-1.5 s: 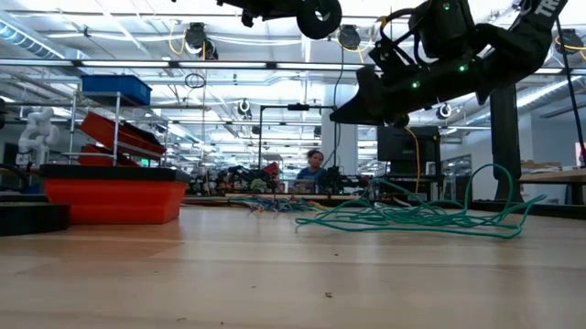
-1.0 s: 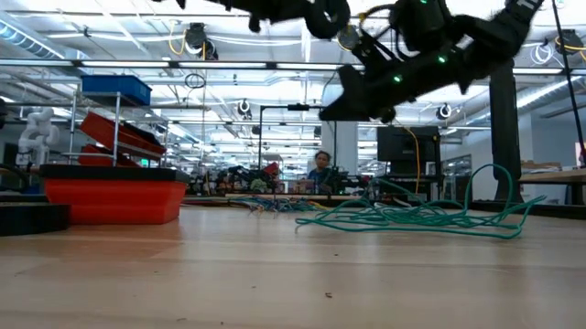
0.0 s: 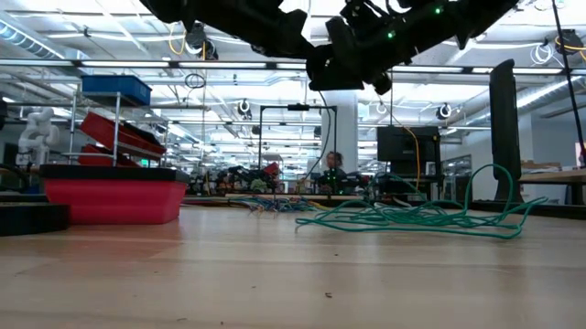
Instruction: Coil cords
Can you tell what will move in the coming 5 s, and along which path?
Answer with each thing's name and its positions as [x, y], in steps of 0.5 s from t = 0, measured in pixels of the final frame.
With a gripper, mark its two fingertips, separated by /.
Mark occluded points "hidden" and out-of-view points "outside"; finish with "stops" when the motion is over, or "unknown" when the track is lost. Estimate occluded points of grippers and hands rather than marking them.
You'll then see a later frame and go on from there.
black spool: [328, 66] [329, 59] [329, 52] [332, 39] [330, 28] [328, 25] [332, 33] [338, 42] [342, 51] stops
robot's left gripper: [320, 56]/[320, 56] [318, 68]/[318, 68] [324, 55]/[324, 55] [324, 32]/[324, 32] [321, 20]/[321, 20] [319, 20]/[319, 20] [320, 15]/[320, 15] [330, 30]/[330, 30] [332, 44]/[332, 44] [333, 45]/[333, 45] [336, 39]/[336, 39]
robot's right gripper: [313, 87]/[313, 87] [323, 73]/[323, 73] [363, 86]/[363, 86] [352, 80]/[352, 80] [351, 92]/[352, 92] [355, 104]/[357, 104] [355, 103]/[355, 103] [326, 95]/[326, 95] [326, 100]/[326, 100] [361, 88]/[367, 88] [373, 121]/[379, 120]

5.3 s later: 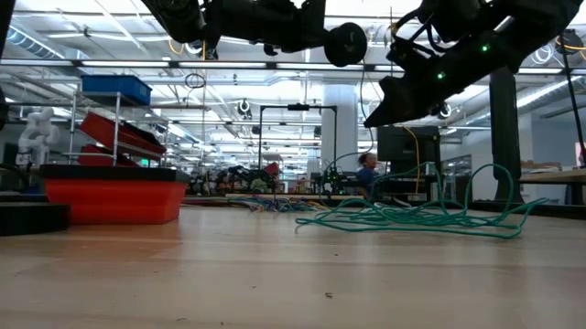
black spool: [345, 45] [348, 40] [348, 41] [348, 42] [348, 42] [350, 39] [348, 42] [347, 48] [347, 49] [345, 29] [344, 24]
robot's left gripper: [336, 38]/[336, 38] [338, 34]/[338, 34] [338, 35]/[338, 35] [338, 36]/[338, 36] [339, 35]/[339, 35] [340, 33]/[340, 33] [338, 36]/[338, 36] [337, 42]/[337, 42] [340, 41]/[340, 41] [335, 11]/[335, 11] [328, 6]/[328, 6]
robot's right gripper: [367, 125]/[373, 124] [367, 131]/[370, 131] [368, 134]/[368, 134] [372, 131]/[376, 129] [372, 133]/[376, 131] [366, 130]/[367, 130] [350, 123]/[350, 123] [337, 101]/[337, 101] [346, 120]/[346, 120] [346, 116]/[346, 116] [339, 103]/[339, 103]

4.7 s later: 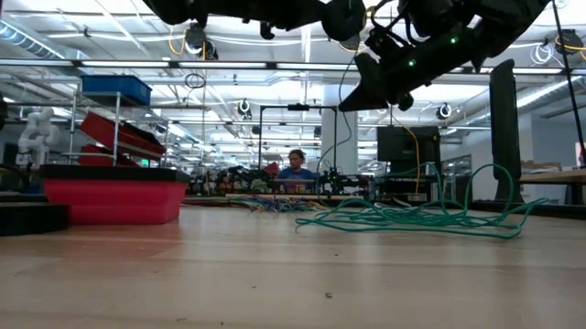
black spool: [343, 18] [344, 27] [344, 37] [345, 38] [346, 38] [347, 38] [349, 35] [349, 34] [349, 34] [346, 44] [345, 56]
robot's left gripper: [333, 11]/[333, 11] [331, 25]/[331, 25] [334, 32]/[334, 32] [336, 33]/[336, 33] [336, 36]/[336, 36] [338, 32]/[338, 32] [339, 27]/[339, 27] [339, 27]/[339, 27] [339, 28]/[339, 28] [336, 40]/[336, 40] [338, 48]/[338, 48]
robot's right gripper: [341, 108]/[341, 108] [336, 97]/[336, 97] [340, 105]/[340, 105] [342, 109]/[343, 109] [353, 103]/[355, 104] [358, 102]/[360, 103] [354, 102]/[357, 103] [351, 106]/[351, 106] [348, 104]/[348, 104] [330, 97]/[330, 97] [329, 97]/[329, 97]

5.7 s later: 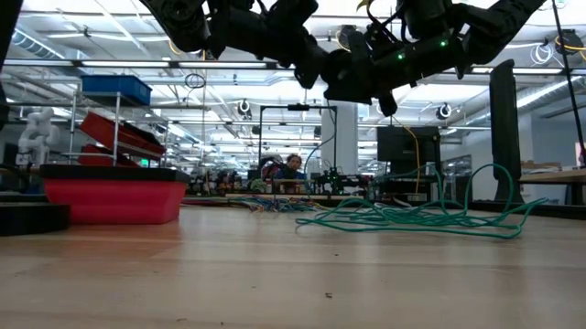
black spool: [340, 69] [335, 83] [330, 93] [329, 96] [336, 87] [335, 58] [338, 44] [337, 20] [332, 16] [333, 24] [335, 59]
robot's left gripper: [335, 59]/[335, 59] [332, 66]/[332, 66] [324, 83]/[324, 83] [323, 86]/[323, 86] [334, 79]/[334, 79] [328, 44]/[328, 44] [331, 31]/[331, 31] [330, 11]/[330, 11] [322, 6]/[322, 6] [326, 18]/[326, 18] [331, 50]/[331, 50]
robot's right gripper: [326, 96]/[326, 96] [323, 93]/[323, 93] [323, 98]/[323, 98] [351, 91]/[351, 91] [364, 106]/[364, 106] [363, 103]/[363, 103] [360, 96]/[360, 96] [357, 99]/[357, 100] [354, 99]/[354, 99] [335, 100]/[336, 100] [318, 96]/[318, 96]

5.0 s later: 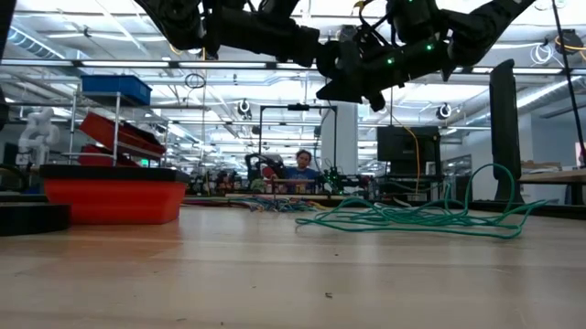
black spool: [335, 59] [331, 65] [331, 58] [330, 62] [327, 73] [329, 77] [331, 59] [333, 27] [331, 23] [334, 26] [334, 30]
robot's left gripper: [331, 50]/[331, 50] [325, 54]/[325, 54] [324, 48]/[324, 48] [325, 44]/[325, 44] [322, 62]/[322, 62] [324, 67]/[324, 67] [325, 54]/[325, 54] [326, 18]/[326, 18] [323, 5]/[323, 5] [329, 27]/[329, 27] [325, 24]/[325, 24]
robot's right gripper: [318, 96]/[318, 96] [316, 86]/[316, 86] [317, 83]/[317, 83] [319, 90]/[319, 90] [322, 95]/[322, 95] [359, 84]/[359, 84] [387, 104]/[387, 104] [367, 90]/[367, 90] [327, 85]/[327, 85] [319, 93]/[319, 93] [321, 106]/[322, 107]

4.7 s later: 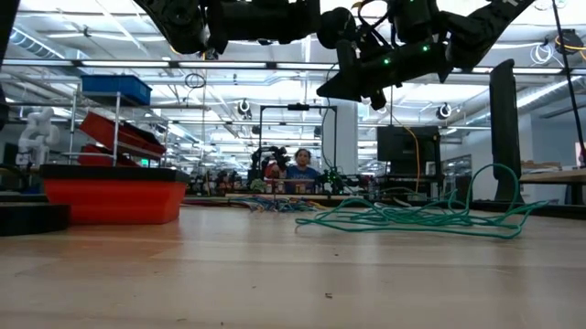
robot's left gripper: [327, 23]/[327, 23] [324, 23]/[324, 23] [318, 31]/[318, 31] [318, 32]/[318, 32] [320, 28]/[320, 28] [321, 28]/[321, 28] [322, 30]/[322, 30] [323, 32]/[323, 32] [325, 33]/[325, 33] [332, 23]/[332, 23] [334, 31]/[334, 31]
robot's right gripper: [319, 93]/[319, 93] [324, 114]/[326, 115] [369, 103]/[372, 102] [384, 122]/[386, 122] [383, 112]/[384, 111] [386, 94]/[392, 89] [395, 49]/[409, 54] outside/[433, 8] [423, 12]/[427, 30] [406, 32]/[410, 34] [425, 9]/[425, 9]

